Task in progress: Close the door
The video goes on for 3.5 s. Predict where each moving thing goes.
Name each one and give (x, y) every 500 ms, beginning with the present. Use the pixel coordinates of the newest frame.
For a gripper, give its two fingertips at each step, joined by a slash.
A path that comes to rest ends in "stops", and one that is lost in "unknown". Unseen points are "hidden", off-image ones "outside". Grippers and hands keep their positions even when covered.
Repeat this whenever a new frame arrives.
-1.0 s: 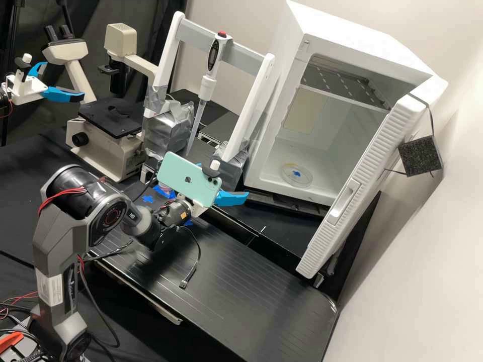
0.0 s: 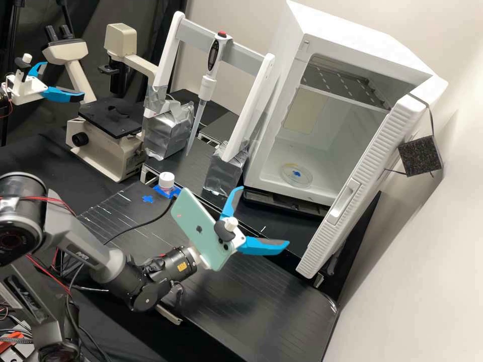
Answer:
white incubator door: (375, 173) (375, 173) (374, 172) (373, 170) (358, 157) (347, 147) (340, 138) (335, 133)
robot's right gripper: (284, 246)/(232, 185) (322, 277)/(277, 202) (335, 260)/(288, 193) (326, 252)/(277, 186) (305, 226)/(251, 167) (288, 201)/(230, 150) (263, 154)/(191, 120) (266, 168)/(198, 124)

